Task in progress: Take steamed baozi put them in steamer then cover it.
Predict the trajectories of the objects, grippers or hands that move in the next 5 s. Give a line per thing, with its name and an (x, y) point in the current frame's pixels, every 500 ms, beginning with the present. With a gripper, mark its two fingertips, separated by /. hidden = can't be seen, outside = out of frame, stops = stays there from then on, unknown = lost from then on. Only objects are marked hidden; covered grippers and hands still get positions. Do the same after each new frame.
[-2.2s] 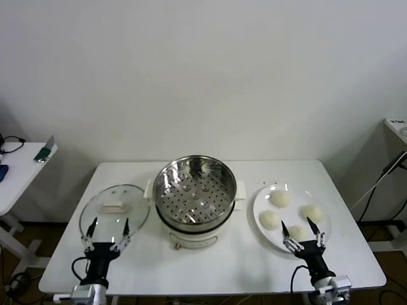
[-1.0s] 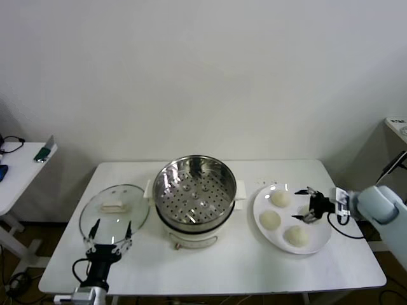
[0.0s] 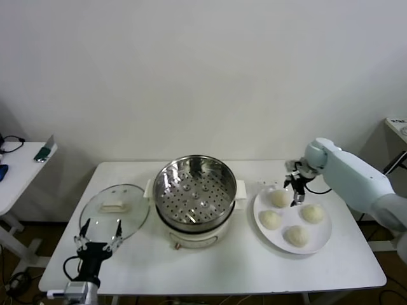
white baozi: (280, 198) (280, 199) (279, 195) (264, 182) (238, 162) (213, 151) (195, 169) (195, 179) stops
robot's left gripper: (89, 220)/(119, 221) (88, 219)/(118, 220) (87, 219)/(117, 221) (85, 222)/(115, 223) (83, 229)/(114, 230) (85, 233)/(115, 234) (87, 237)/(116, 238) (85, 240)/(115, 240) (83, 242)/(113, 241) (84, 242)/(114, 241) (86, 240)/(116, 240)
robot's right gripper: (283, 188)/(288, 207) (277, 190)/(283, 209) (278, 189)/(283, 204) (271, 169)/(279, 183) (235, 144)/(251, 155) (194, 154)/(214, 158) (187, 172)/(206, 172) (185, 179)/(206, 179) (188, 170)/(211, 172) (215, 149)/(236, 163) (266, 168)/(277, 189)

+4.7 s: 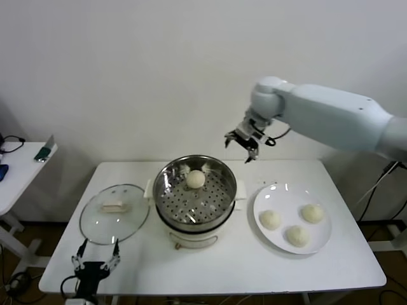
white baozi: (270, 220) (270, 220) (270, 220) (270, 220) (271, 219) (268, 198) (242, 164) (205, 157) (184, 179) (179, 192) (179, 195)
robot's left gripper: (86, 240)/(116, 240) (84, 239)/(114, 239) (84, 241)/(114, 241) (83, 244)/(113, 244) (84, 244)/(114, 244) (85, 245)/(115, 244) (93, 244)/(124, 245) (96, 246)/(127, 247) (95, 244)/(125, 244) stops
robot's right gripper: (235, 149)/(251, 168) (275, 181)/(283, 203) (278, 207)/(284, 228) (269, 210)/(273, 230) (267, 211)/(271, 229) (265, 190)/(268, 208) (242, 145)/(244, 163) (197, 149)/(199, 168) (178, 175)/(182, 195) (176, 187)/(179, 207) (181, 177)/(185, 199)

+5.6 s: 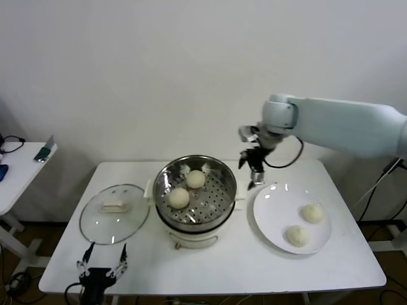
white baozi: (297, 236) (297, 236) (297, 236) (297, 236) (295, 234) (291, 216) (254, 196) (218, 176) (211, 191) (204, 205) (202, 211)
robot's left gripper: (94, 243)/(124, 244) (91, 247)/(122, 248) (88, 250)/(119, 250) (88, 253)/(119, 254) (89, 253)/(120, 253) (90, 252)/(120, 253) (91, 248)/(122, 248) (87, 250)/(118, 251) (85, 251)/(117, 251) (85, 253)/(116, 253) (84, 254)/(115, 254)
robot's right gripper: (244, 172)/(252, 194) (285, 205)/(295, 228) (297, 224)/(307, 247) (292, 224)/(301, 247) (290, 226)/(298, 244) (282, 206)/(293, 223) (248, 167)/(266, 178) (205, 179)/(226, 181) (191, 208)/(212, 207) (191, 215)/(213, 213) (189, 206)/(214, 204)

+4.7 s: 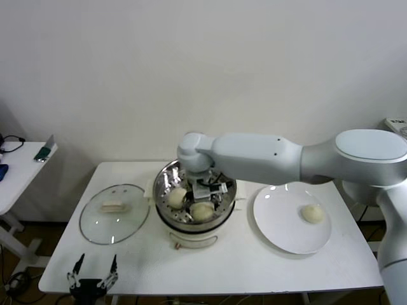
white baozi: (312, 213) (312, 213) (312, 213) (312, 213) (312, 213) (312, 213) (312, 212) (302, 195) (265, 161) (229, 155) (216, 172)
robot's left gripper: (84, 255)/(114, 255) (84, 252)/(115, 253) (87, 247)/(118, 249) (89, 247)/(119, 249) (89, 250)/(119, 253) (89, 252)/(119, 254) (89, 252)/(119, 254) (89, 252)/(120, 254) (97, 249)/(127, 251) (97, 240)/(127, 243) (96, 236)/(126, 239)
robot's right gripper: (189, 214)/(214, 211) (193, 194)/(218, 195) (242, 164)/(260, 181) (295, 191)/(307, 213) (315, 201)/(323, 223) (308, 203)/(316, 224) (308, 205)/(315, 223) (301, 190)/(306, 207) (264, 150)/(267, 167) (223, 145)/(226, 162) (213, 169)/(216, 187)

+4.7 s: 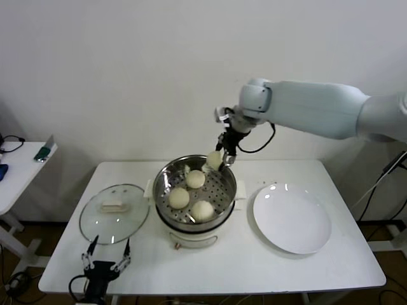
white baozi: (216, 160) (215, 180) (216, 189) stops
robot's left gripper: (97, 237)/(127, 240) (95, 236)/(125, 238) (97, 233)/(127, 235) (98, 232)/(127, 235) (97, 232)/(127, 235) (95, 230)/(125, 233) (92, 225)/(122, 231) (95, 218)/(116, 231) (106, 203)/(115, 218) (112, 196)/(115, 211) (110, 192)/(112, 207)
robot's right gripper: (216, 154)/(219, 172) (213, 176)/(216, 194) (215, 182)/(218, 201) (213, 174)/(217, 195) (215, 158)/(218, 179) (220, 138)/(214, 161) (248, 128)/(231, 145) (286, 152)/(264, 160) (315, 184)/(291, 187) (322, 195)/(297, 197) (317, 193)/(293, 196)

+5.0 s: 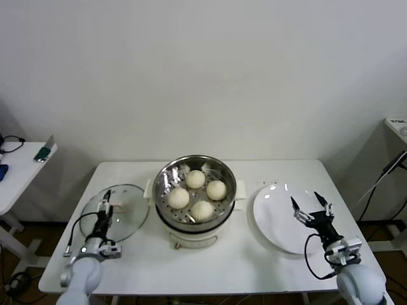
glass lid with cream handle: (114, 214) (114, 214) (114, 213) (113, 213) (104, 211) (86, 212) (87, 201) (124, 190) (165, 184) (192, 186) (197, 189)
robot's left gripper: (110, 192)/(112, 207) (111, 187)/(113, 202) (111, 188)/(113, 199) (113, 194)/(114, 196) (105, 192)/(105, 193) (86, 190)/(87, 192) (75, 177)/(76, 179) (114, 166)/(115, 168) (158, 159)/(158, 161) (190, 161)/(191, 163) (196, 164)/(196, 166)
robot's right gripper: (317, 193)/(293, 196) (312, 192)/(288, 196) (309, 194)/(286, 199) (309, 195)/(286, 200) (312, 194)/(289, 200) (309, 193)/(286, 199) (302, 189)/(281, 196) (298, 186)/(277, 193) (298, 186)/(277, 192) stops

